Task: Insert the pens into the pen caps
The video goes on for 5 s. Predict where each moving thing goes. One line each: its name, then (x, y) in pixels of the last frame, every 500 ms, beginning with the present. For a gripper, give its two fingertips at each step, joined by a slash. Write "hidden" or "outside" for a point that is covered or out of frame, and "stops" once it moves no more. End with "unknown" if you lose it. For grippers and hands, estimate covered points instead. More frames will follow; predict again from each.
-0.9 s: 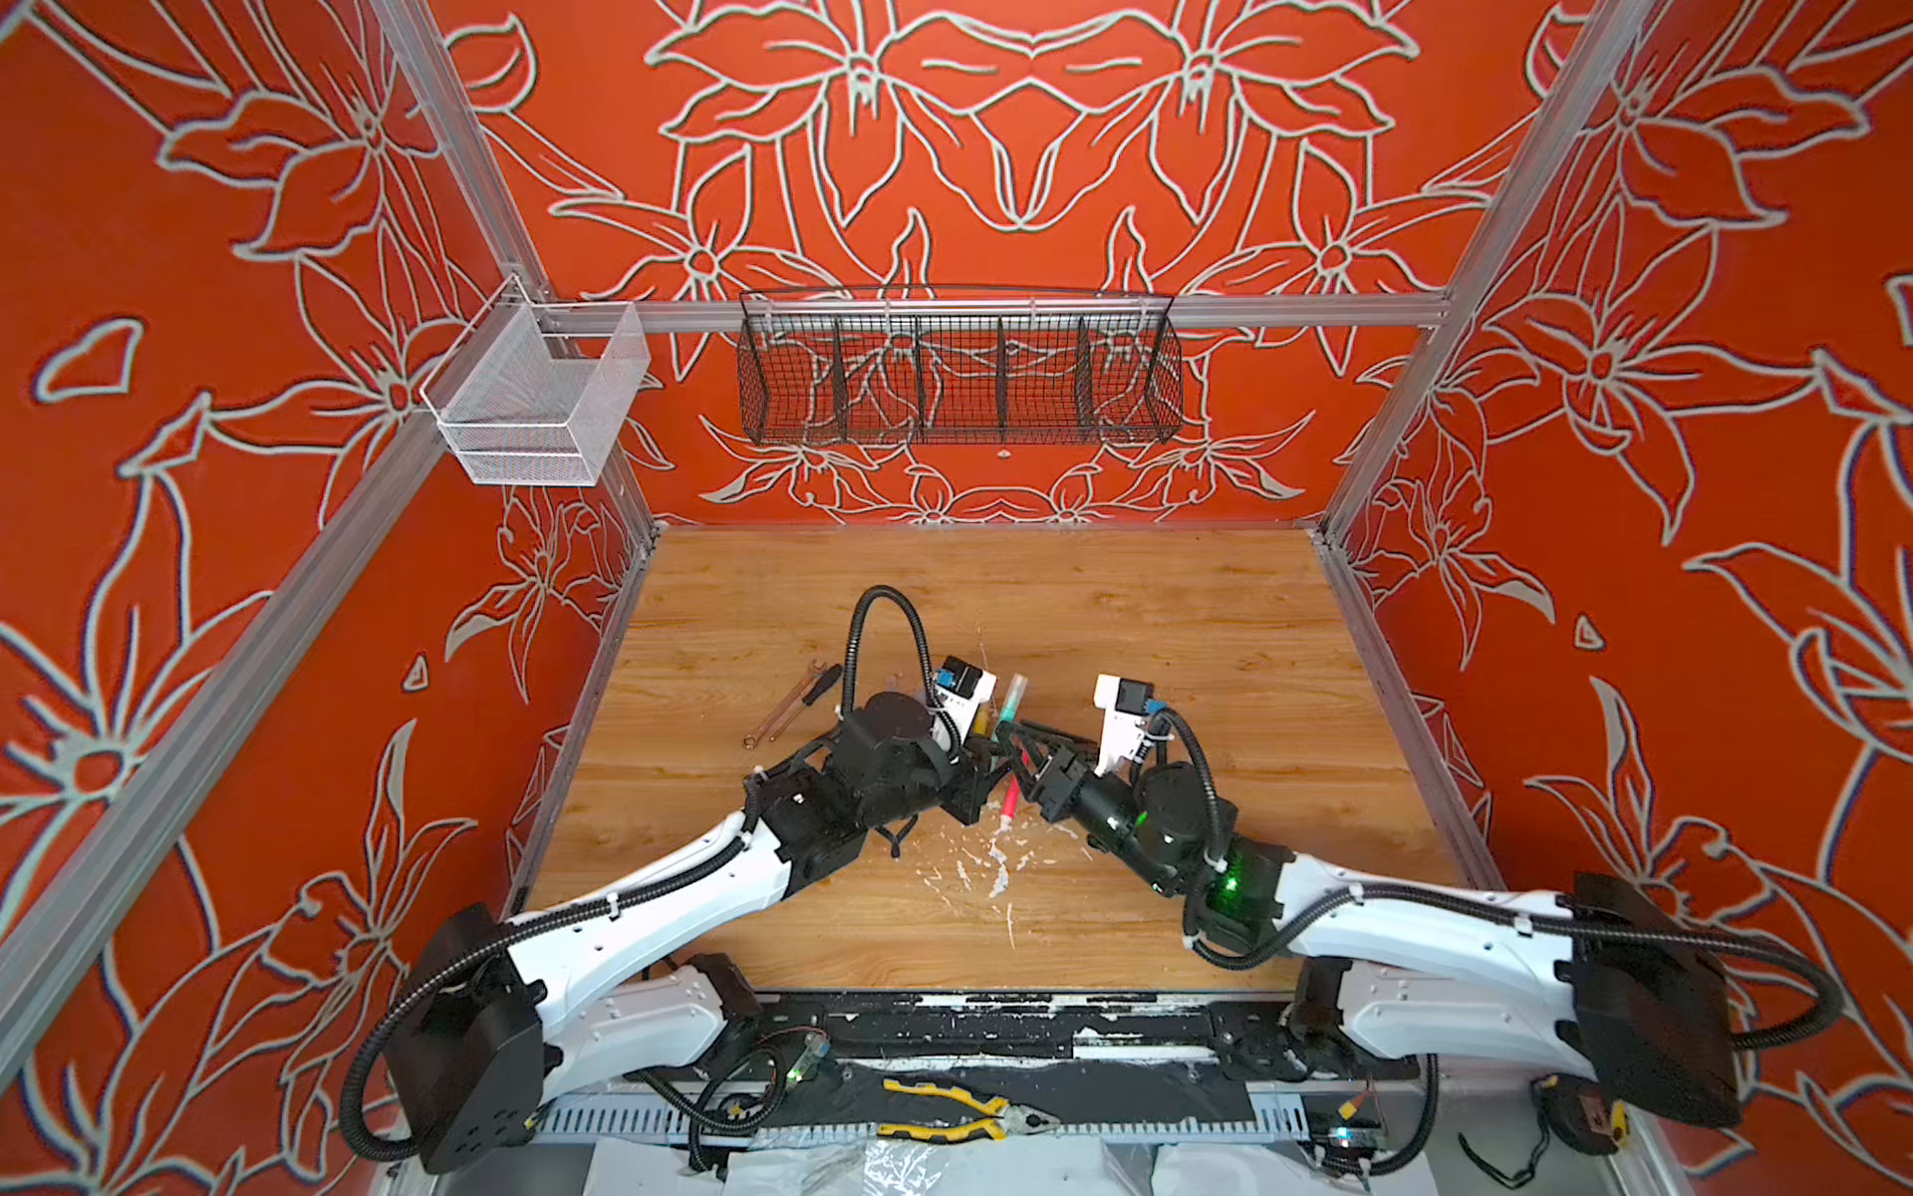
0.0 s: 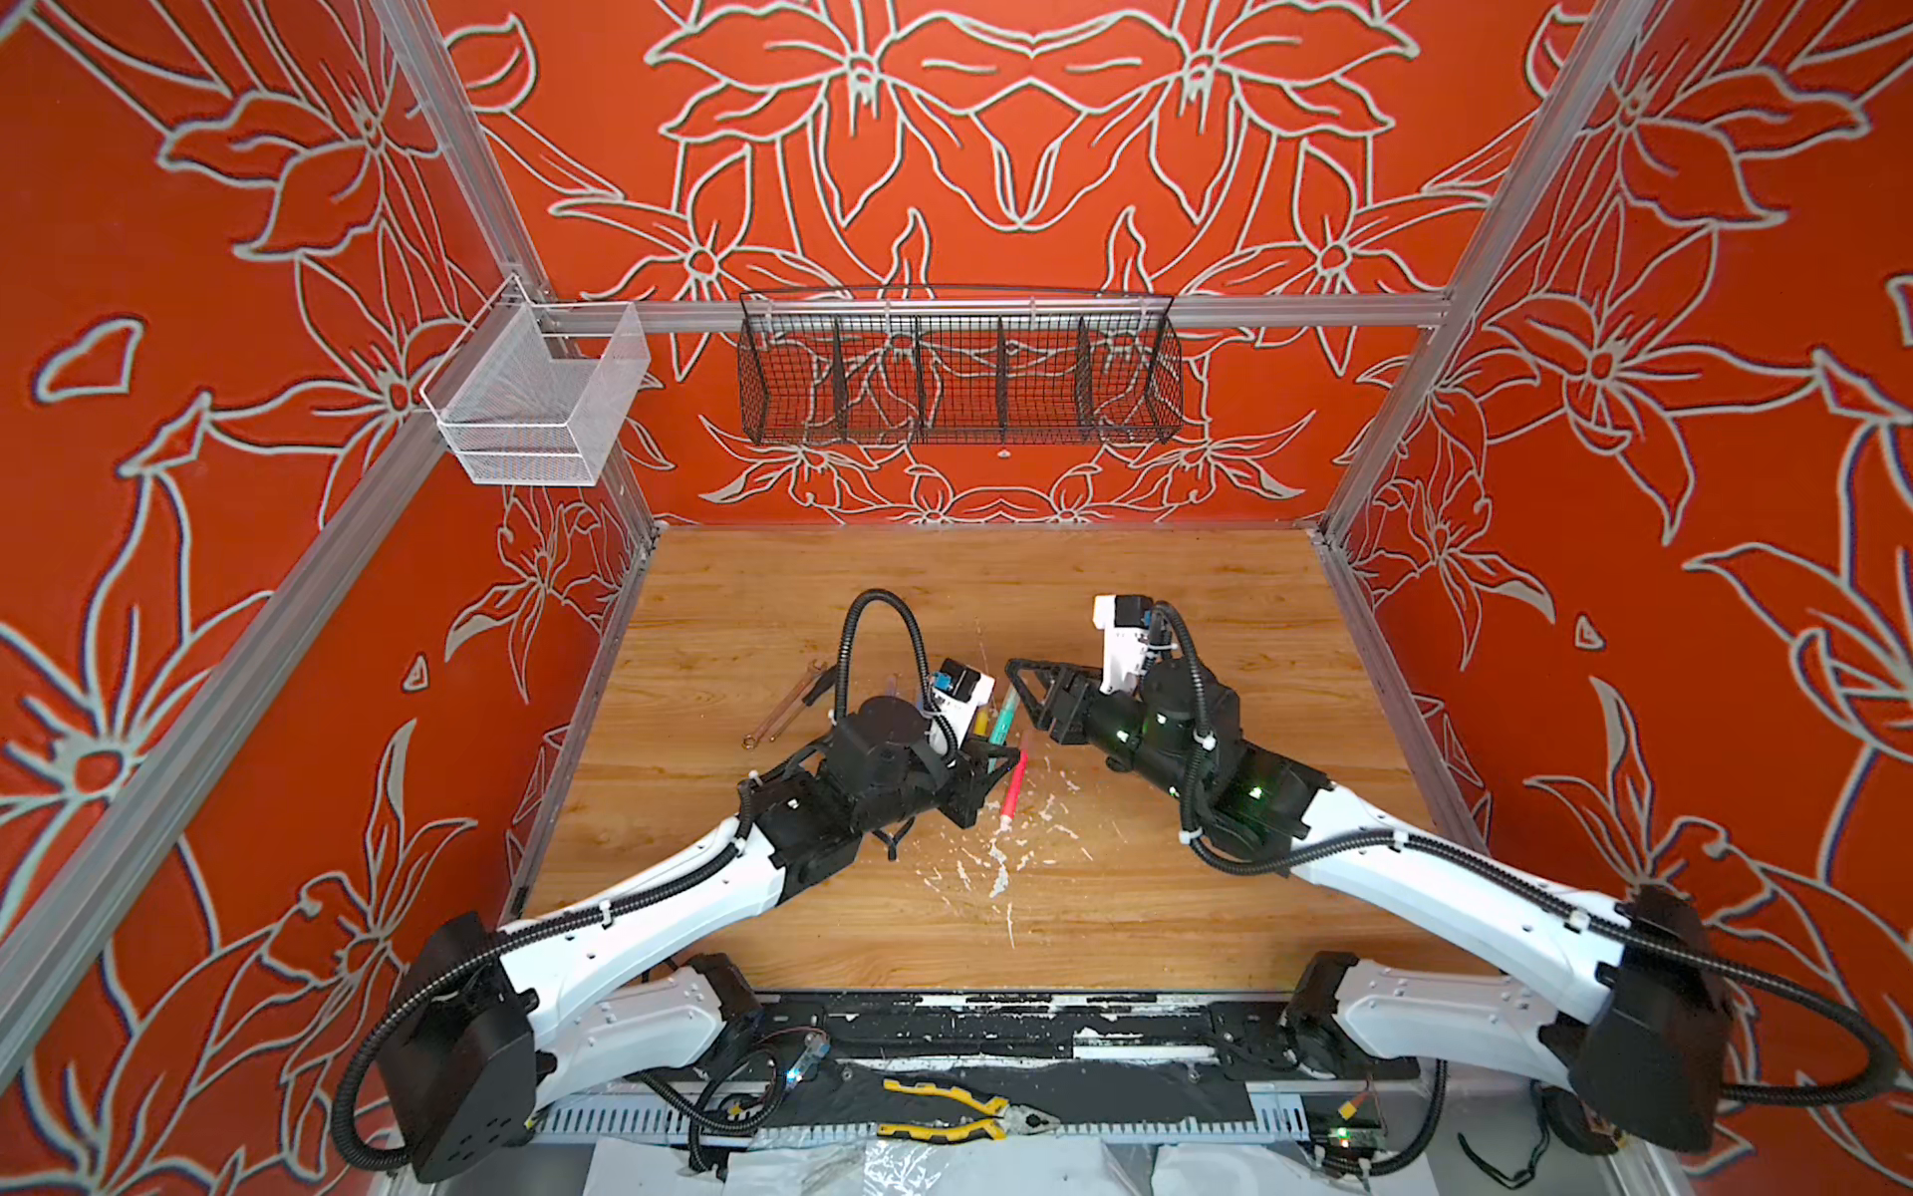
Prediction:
teal pen: (1001, 727) (1001, 727) (998, 727) (1024, 702) (1043, 688) hidden hidden hidden hidden (1055, 813) (1055, 813)
robot's left gripper: (1009, 751)/(1016, 756) (1009, 751)/(1016, 756) (1004, 746)/(1011, 751) (1030, 713)/(1038, 717) (1048, 694)/(1055, 699) (1007, 682)/(1015, 684) (1018, 800)/(1026, 802) (1042, 812)/(1051, 813) (1052, 815)/(1060, 816) (1046, 812)/(1067, 816) (1016, 728)/(1070, 741)
robot's right gripper: (1008, 665)/(1035, 668) (996, 668)/(1010, 669) (997, 672)/(1004, 672) (1031, 642)/(1038, 643) (1054, 628)/(1062, 630) (1067, 723)/(1102, 725) (1100, 761)/(1122, 748) (1084, 761)/(1113, 750) (1111, 759)/(1138, 747) (1131, 761)/(1166, 750) (1198, 745)/(1253, 747)

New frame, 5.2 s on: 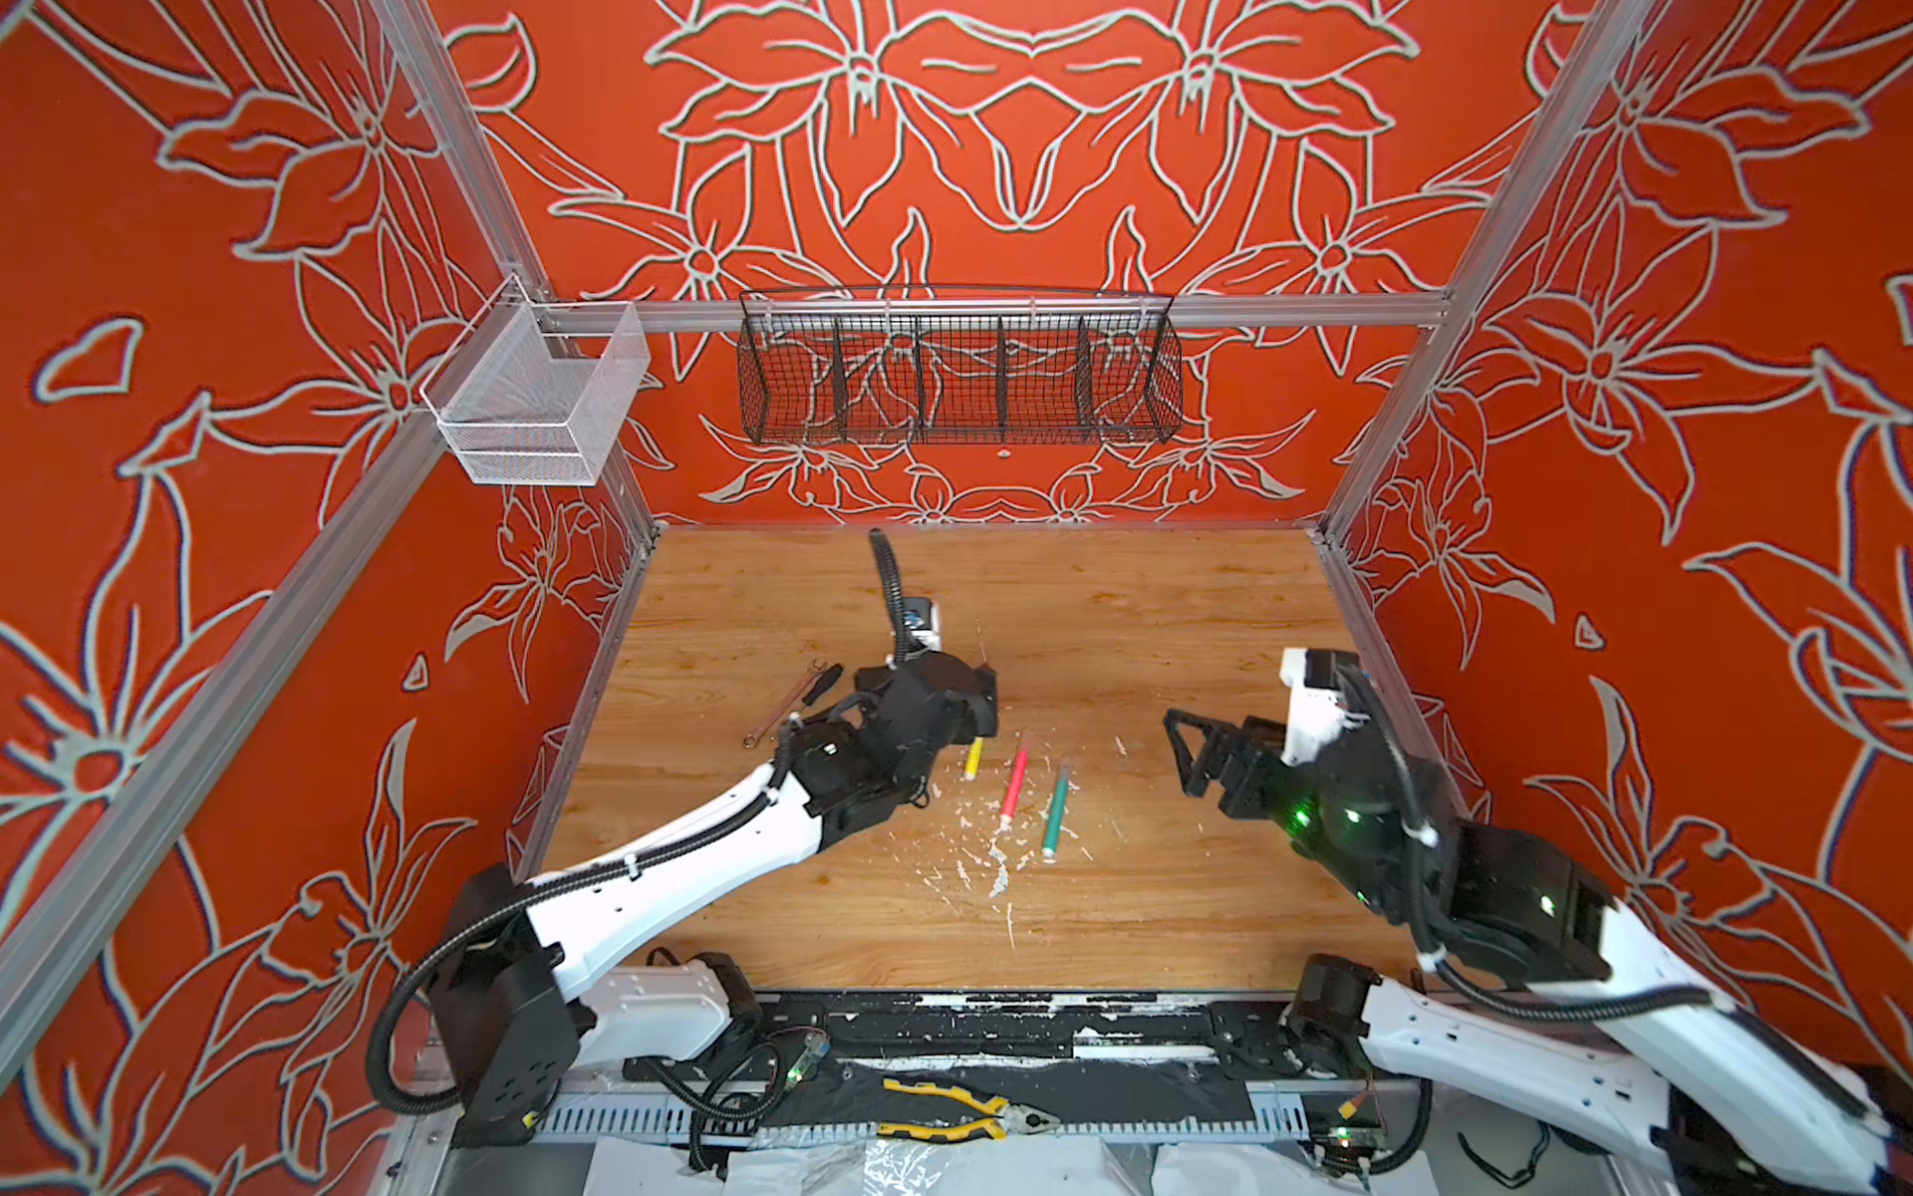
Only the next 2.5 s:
robot's left gripper: (905, 670)/(987, 673) (757, 732)/(829, 734) (722, 710)/(796, 700) stops
robot's right gripper: (1166, 715)/(1241, 723) (1248, 645)/(1337, 665) (1240, 713)/(1317, 724) (1223, 692)/(1299, 701) stops

